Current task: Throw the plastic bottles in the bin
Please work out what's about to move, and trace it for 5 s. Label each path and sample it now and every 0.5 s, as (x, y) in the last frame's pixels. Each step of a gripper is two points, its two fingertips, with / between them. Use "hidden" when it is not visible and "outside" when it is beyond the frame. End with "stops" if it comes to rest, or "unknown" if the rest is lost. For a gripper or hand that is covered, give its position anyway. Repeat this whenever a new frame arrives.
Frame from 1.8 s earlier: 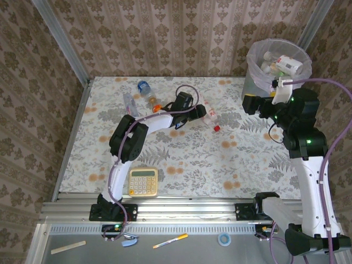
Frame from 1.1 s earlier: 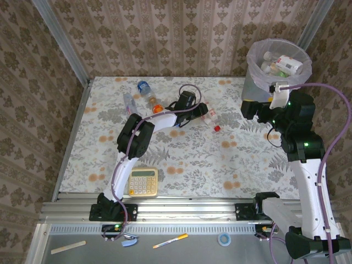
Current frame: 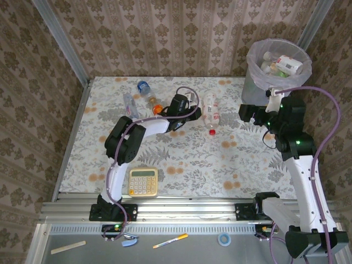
clear bottle with red cap: (211, 112) (211, 112) (212, 112) (213, 113) (215, 111) (219, 109) (224, 108) (232, 110) (236, 112) (238, 112) (245, 106)
robot's left gripper: (200, 111)/(201, 111) (200, 108)/(209, 107) (201, 114)/(212, 114) (204, 117)/(210, 118) (200, 120)/(204, 121) (203, 118)/(206, 119) (213, 111)/(215, 113) (221, 115)/(223, 117) (224, 118)/(226, 121) (225, 118)/(228, 122) (209, 111)/(219, 122)
robot's right gripper: (243, 105)/(265, 106) (242, 106)/(263, 108) (239, 110)/(258, 112) (238, 111)/(257, 113) (237, 112)/(257, 114) (234, 112)/(253, 114) (231, 113)/(248, 114) (232, 112)/(247, 112) (235, 111)/(246, 111) (238, 110)/(244, 110) (245, 104)/(250, 103)

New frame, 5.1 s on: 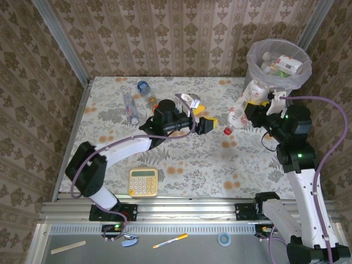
clear bottle with red cap: (247, 104) (272, 79) (301, 45) (315, 10) (282, 57) (274, 69) stops
blue-label bottle with white cap: (174, 112) (174, 112) (174, 112) (174, 112) (174, 112) (174, 112) (174, 112) (174, 112) (174, 112) (177, 111) (191, 108)
robot's left gripper: (206, 108)/(216, 120) (176, 98)/(194, 113) (164, 108)/(183, 121) (162, 108)/(181, 119) (165, 110)/(183, 121) (167, 112)/(185, 122) (169, 111)/(188, 118) (166, 107)/(184, 110) (166, 104)/(181, 105) (169, 109)/(182, 112) (177, 114)/(186, 116)
robot's right gripper: (248, 102)/(253, 101) (270, 83)/(275, 83) (300, 46)/(308, 46) (319, 7)/(332, 7) (281, 26)/(308, 24) (283, 25)/(317, 22) (265, 45)/(295, 41) (251, 71)/(276, 66) (246, 89)/(269, 85) (244, 94)/(266, 91) (244, 97)/(265, 95)

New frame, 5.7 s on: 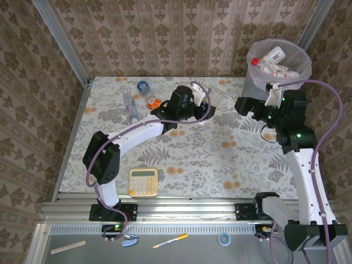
blue-label bottle with white cap: (211, 103) (227, 111) (231, 113) (257, 78) (282, 44) (308, 9) hidden (285, 70) stops
robot's left gripper: (207, 102)/(215, 107) (226, 110)/(232, 118) (230, 112)/(235, 121) (203, 97)/(215, 109) (179, 97)/(194, 105) (174, 98)/(189, 104) (167, 105)/(183, 110) (149, 108)/(167, 109) (125, 122)/(144, 118) (123, 118)/(140, 114) (126, 113)/(140, 110)
robot's right gripper: (237, 100)/(254, 103) (232, 102)/(246, 105) (233, 103)/(239, 105) (258, 79)/(269, 79) (280, 48)/(296, 46) (299, 5)/(318, 4) (276, 44)/(302, 43) (276, 48)/(304, 49) (265, 63)/(290, 65) (248, 83)/(269, 84) (239, 92)/(259, 91)

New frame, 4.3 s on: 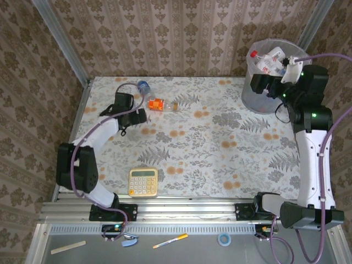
clear bottle with pale label: hidden (131, 108) (131, 109) (138, 112) (166, 105) (191, 100) (208, 106) (218, 109) (223, 113) (233, 110) (252, 99)
robot's left gripper: (123, 120)/(141, 116) (124, 115)/(140, 112) (129, 115)/(138, 113) (131, 118)/(139, 116) (153, 102)/(161, 104) (184, 107)/(191, 112) (199, 112)/(204, 119) (209, 117)/(214, 125) (214, 119)/(219, 127) (205, 109)/(217, 127) (181, 109)/(197, 121)
robot's right gripper: (255, 76)/(277, 78) (240, 90)/(261, 89) (238, 93)/(258, 92) (237, 99)/(257, 99) (236, 100)/(255, 100) (231, 100)/(248, 101) (227, 100)/(241, 101) (222, 102)/(236, 103) (223, 102)/(230, 103) (234, 98)/(242, 98) (254, 88)/(265, 87)

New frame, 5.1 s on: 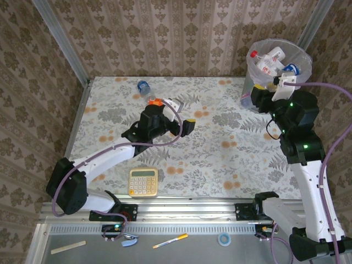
clear bottle with pale label: (256, 96) (279, 70) (299, 46) (299, 43) (279, 64) (278, 68) (281, 68) (281, 68) (281, 68) hidden hidden
robot's left gripper: (178, 109)/(194, 120) (167, 113)/(183, 121) (162, 112)/(179, 118) (160, 112)/(177, 117) (160, 116)/(176, 120) (158, 118)/(175, 121) (148, 120)/(165, 117) (146, 118)/(163, 112) (149, 112)/(164, 104) (152, 109)/(167, 100) (156, 110)/(168, 103)
robot's right gripper: (257, 85)/(269, 84) (279, 62)/(295, 61) (297, 41)/(314, 41) (313, 6)/(333, 8) (286, 40)/(312, 43) (286, 40)/(312, 44) (282, 39)/(307, 43) (271, 50)/(295, 53) (246, 76)/(268, 77) (244, 82)/(265, 82) (243, 85)/(264, 85)

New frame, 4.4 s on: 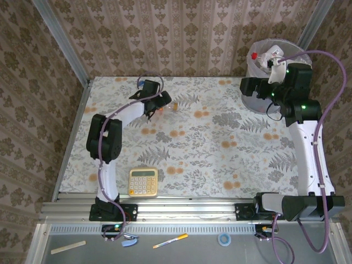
orange-label bottle: (162, 105) (161, 108) (160, 111) (168, 115) (196, 111) (212, 110) (221, 115) (241, 101) (277, 61) (276, 42) (273, 47)
robot's left gripper: (152, 108)/(166, 99) (155, 110)/(168, 102) (158, 112)/(166, 109) (165, 123)/(174, 122) (196, 113)/(202, 117) (212, 115)/(218, 121) (218, 119)/(223, 125) (198, 107)/(208, 117) (171, 105)/(184, 111) (165, 105)/(178, 110) (157, 111)/(172, 113)
robot's right gripper: (244, 81)/(265, 81) (243, 84)/(265, 84) (243, 86)/(264, 86) (241, 86)/(260, 88) (222, 97)/(236, 101) (213, 100)/(226, 103) (214, 101)/(221, 103) (235, 87)/(245, 89) (283, 39)/(301, 40) (283, 8)/(309, 12) (278, 32)/(304, 35)

